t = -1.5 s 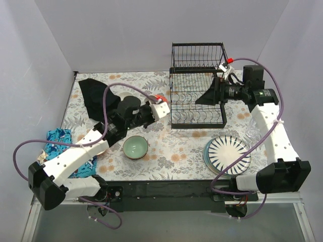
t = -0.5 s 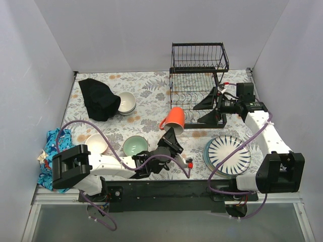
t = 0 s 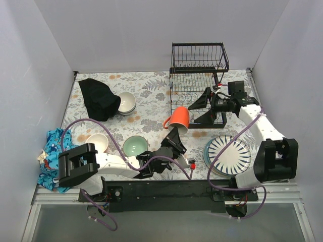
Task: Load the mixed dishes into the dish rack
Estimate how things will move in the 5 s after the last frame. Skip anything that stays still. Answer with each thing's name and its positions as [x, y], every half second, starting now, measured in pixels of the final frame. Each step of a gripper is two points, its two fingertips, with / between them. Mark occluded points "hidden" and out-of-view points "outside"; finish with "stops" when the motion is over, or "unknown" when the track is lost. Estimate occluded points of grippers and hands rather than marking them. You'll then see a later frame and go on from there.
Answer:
orange mug: [179, 119] [180, 119] [181, 119] [183, 119] [188, 113] [198, 112] [198, 106] [197, 102] stops
robot's left gripper: [177, 128]/[176, 128] [179, 129]/[178, 129] [181, 127]/[178, 130] [176, 128]/[173, 141] [158, 128]/[161, 148] [140, 120]/[150, 138] [135, 124]/[146, 142] [137, 125]/[148, 142] [142, 120]/[154, 139] [153, 123]/[159, 134] [147, 125]/[147, 126]
robot's right gripper: [188, 108]/[193, 120] [179, 111]/[185, 123] [179, 113]/[185, 123] [179, 112]/[186, 118] [184, 108]/[193, 107] [192, 108]/[204, 104] [191, 104]/[203, 99] [191, 102]/[204, 95] [194, 102]/[208, 94] [202, 113]/[202, 113] [196, 112]/[196, 112]

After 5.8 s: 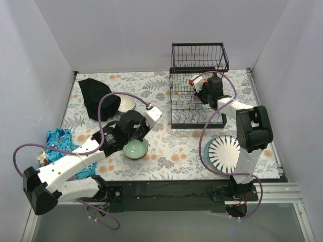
orange mug: [200, 89] [201, 84] [200, 82] stops
clear drinking glass: hidden hidden hidden hidden hidden [253, 131] [253, 131] [253, 131] hidden hidden [176, 115]
robot's left gripper: [147, 127]/[148, 127] [148, 128]/[148, 128] [147, 129]/[148, 130] [146, 128]/[151, 133] [150, 128]/[158, 141] [159, 127]/[166, 141] [157, 129]/[164, 143] [154, 129]/[164, 142] [148, 107]/[166, 114] [138, 109]/[153, 108] [149, 124]/[154, 111]
robot's right gripper: [201, 96]/[201, 96] [203, 90]/[203, 90] [201, 89]/[201, 89] [201, 87]/[201, 87] [213, 105]/[221, 98] [240, 120]/[252, 117] [245, 127]/[256, 126] [249, 127]/[250, 127] [240, 101]/[240, 101] [194, 111]/[194, 111] [179, 118]/[179, 118]

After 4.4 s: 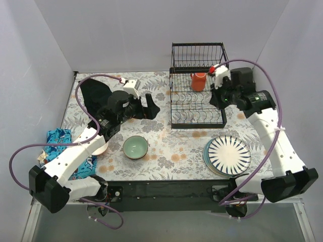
clear drinking glass: hidden hidden [174, 115] [168, 116] [162, 116] [158, 114] [159, 99] [176, 110] [185, 112] [186, 100] [185, 92]
robot's left gripper: [143, 106]/[159, 108] [145, 120]/[153, 112] [152, 117]/[154, 103] [152, 117]/[154, 102] [156, 120]/[159, 104] [156, 117]/[158, 106] [157, 104]/[159, 94] [164, 93]/[171, 90] [181, 97]/[192, 104] [181, 95]/[192, 100] [182, 88]/[193, 91]
robot's right gripper: [211, 101]/[211, 101] [187, 119]/[187, 119] [169, 127]/[169, 127] [163, 125]/[163, 125] [155, 125]/[155, 125] [153, 124]/[153, 124] [155, 136]/[160, 121] [206, 122]/[218, 110] [227, 117]/[243, 110] [224, 123]/[240, 117] [224, 126]/[239, 120]

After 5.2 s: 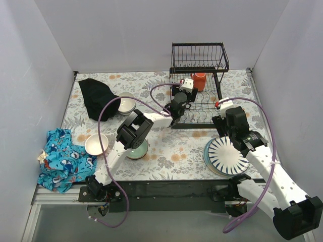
clear drinking glass: [185, 91] [185, 91] [185, 91] [185, 91] [185, 90] [183, 87] [182, 82] stops
robot's left gripper: [180, 86]/[193, 89] [177, 90]/[192, 96] [169, 100]/[184, 108] [147, 94]/[148, 94] [118, 91]/[118, 91] [120, 93]/[121, 93] [121, 92]/[121, 92] [117, 94]/[133, 97] [130, 85]/[138, 88] [131, 102]/[139, 104] [134, 105]/[135, 105]
robot's right gripper: [223, 126]/[239, 120] [224, 126]/[239, 120] [219, 126]/[232, 119] [197, 103]/[197, 103] [191, 95]/[191, 95] [188, 96]/[188, 96] [186, 86]/[186, 86] [188, 94]/[190, 91] [182, 104]/[187, 97] [186, 113]/[191, 105] [186, 113]/[191, 106]

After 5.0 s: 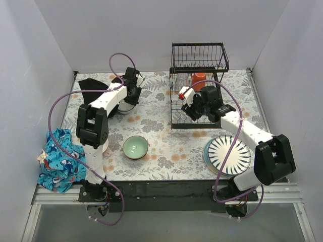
white bowl: [126, 102] [125, 101] [131, 96] [161, 102] [195, 106] [212, 108] [217, 107] [219, 107] [219, 106] [217, 108] [215, 109]
robot's left gripper: [134, 105]/[135, 105] [133, 105]/[134, 105] [138, 91]/[139, 92] [168, 108]/[169, 108] [199, 112]/[200, 112] [216, 110]/[217, 110] [226, 110]/[226, 110] [222, 106]/[222, 106] [220, 104]/[220, 104] [219, 105]/[220, 105] [215, 108]/[215, 108]
robot's right gripper: [186, 113]/[191, 106] [187, 114]/[191, 107] [192, 114]/[197, 106] [234, 109]/[243, 104] [248, 117]/[259, 113] [249, 125]/[260, 121] [253, 130]/[263, 127] [253, 132]/[264, 129] [253, 133]/[264, 130] [251, 131]/[262, 127] [250, 130]/[260, 127]

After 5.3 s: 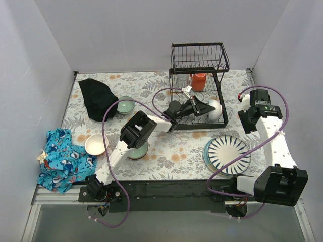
white bowl: [214, 109] [213, 109] [215, 106] [212, 103] [207, 102] [203, 102] [192, 100] [158, 96] [143, 109] stops
robot's left gripper: [214, 109]/[214, 109] [214, 108]/[214, 108] [215, 107]/[215, 107] [212, 103]/[212, 103] [208, 96]/[209, 96] [206, 103]/[206, 103] [197, 107]/[197, 108] [160, 109]/[161, 110] [149, 118]/[150, 119] [148, 106]/[153, 111] [124, 101]/[129, 106]
robot's right gripper: [249, 132]/[260, 128] [247, 130]/[257, 127] [246, 132]/[255, 129] [245, 130]/[255, 128] [240, 123]/[249, 121] [228, 111]/[236, 110] [229, 107]/[237, 106] [228, 107]/[236, 106] [227, 110]/[236, 109] [227, 111]/[236, 110] [227, 114]/[236, 112]

